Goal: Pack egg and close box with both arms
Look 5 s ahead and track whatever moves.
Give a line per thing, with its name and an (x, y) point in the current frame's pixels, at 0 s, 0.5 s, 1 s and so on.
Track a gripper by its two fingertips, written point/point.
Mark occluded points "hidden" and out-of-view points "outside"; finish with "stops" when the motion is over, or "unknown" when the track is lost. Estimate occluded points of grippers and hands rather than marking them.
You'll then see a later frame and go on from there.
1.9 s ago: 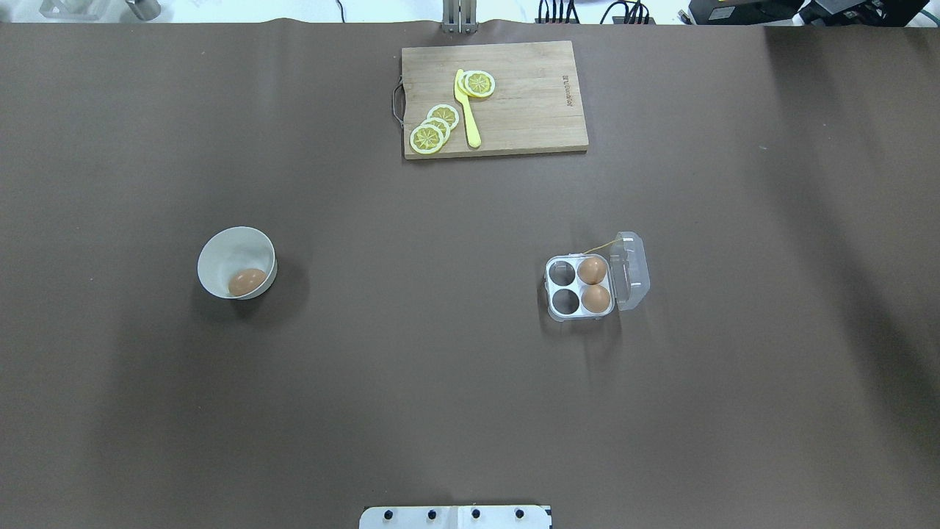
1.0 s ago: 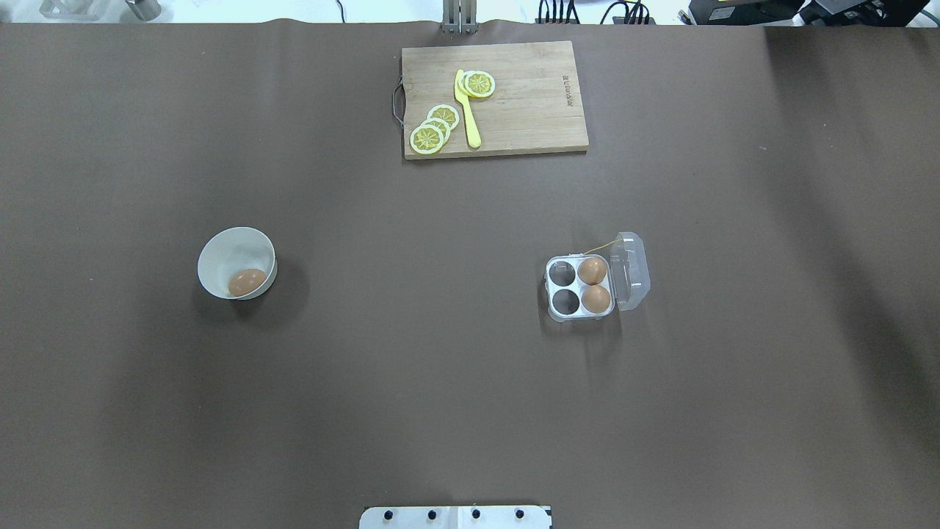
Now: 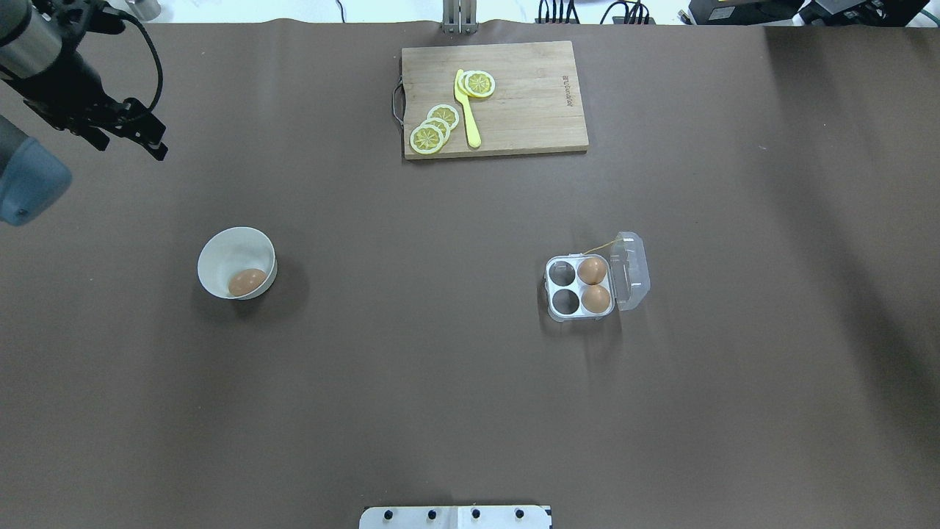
robot's left gripper: (108, 146)/(162, 156) (169, 203)/(217, 217) (196, 230)/(240, 247) (214, 247)/(254, 265) (217, 257)/(252, 275) (214, 266)/(247, 284) (224, 276)/(256, 294) (227, 280)/(255, 296) (231, 283)/(253, 295) (230, 284)/(252, 297) (230, 274)/(252, 285)

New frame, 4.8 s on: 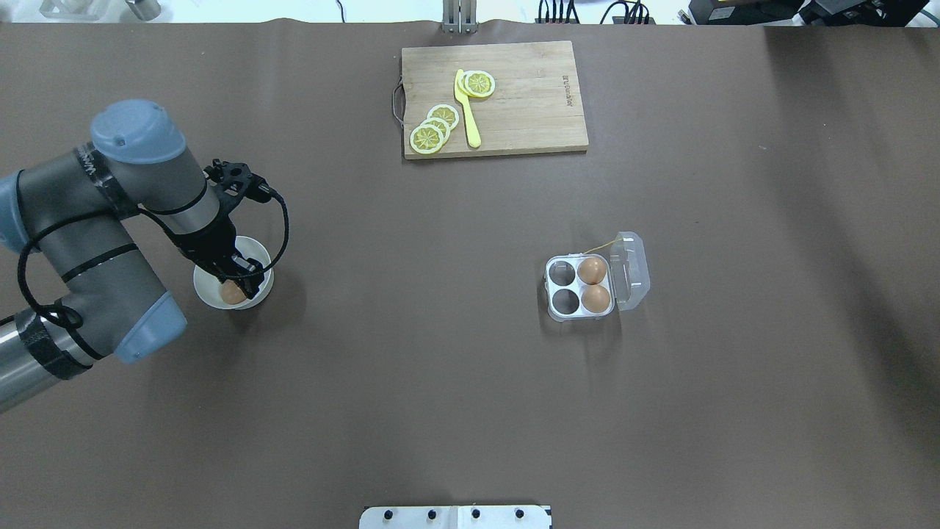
brown egg: (233, 291) (263, 256) (305, 229) (385, 229) (470, 240) (524, 237) (552, 228) (560, 233) (563, 257) (566, 280) (568, 301)
robot's left gripper: (231, 282)/(253, 293) (238, 252)/(260, 264) (297, 216)/(322, 225) (375, 223)/(402, 225) (469, 232)/(496, 231) (519, 239)/(547, 237) (542, 228)/(570, 226) (547, 236)/(575, 234) (549, 256)/(577, 255) (554, 272)/(582, 271) (554, 276)/(586, 276)

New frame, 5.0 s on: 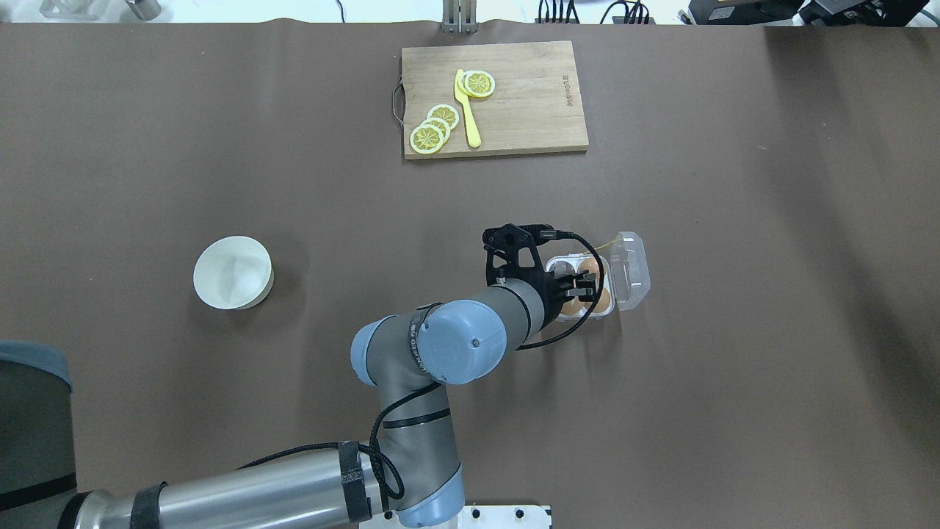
robot's left gripper: (554, 276)/(585, 276) (542, 277)/(596, 276) (532, 250)/(584, 251) (461, 186)/(509, 184) (303, 112)/(347, 111) (105, 84)/(145, 88) (14, 106)/(54, 113) outside/(29, 108) stops
robot's right gripper: outside outside outside outside (918, 152)/outside (857, 166)/(908, 144) (797, 206)/(839, 181) (752, 245)/(772, 228) (691, 251)/(708, 232) (664, 262)/(679, 243) (636, 264)/(651, 247)

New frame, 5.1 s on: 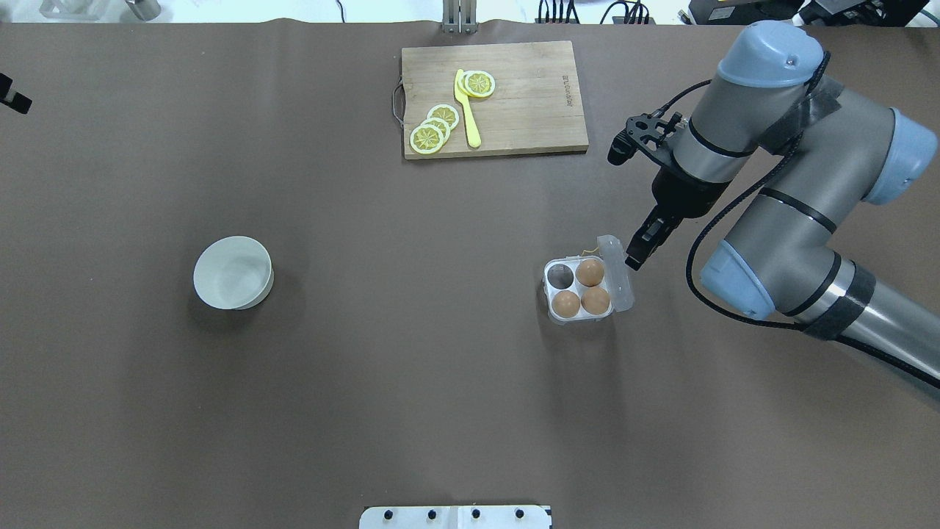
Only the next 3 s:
robot's left gripper: outside/(26, 108) outside/(26, 108) outside/(27, 110) outside/(24, 112) outside outside outside
robot's right gripper: (633, 264)/(647, 247) (615, 271)/(632, 255) (615, 263)/(637, 243) (719, 180)/(762, 158) (863, 128)/(921, 110) (935, 131)/outside outside

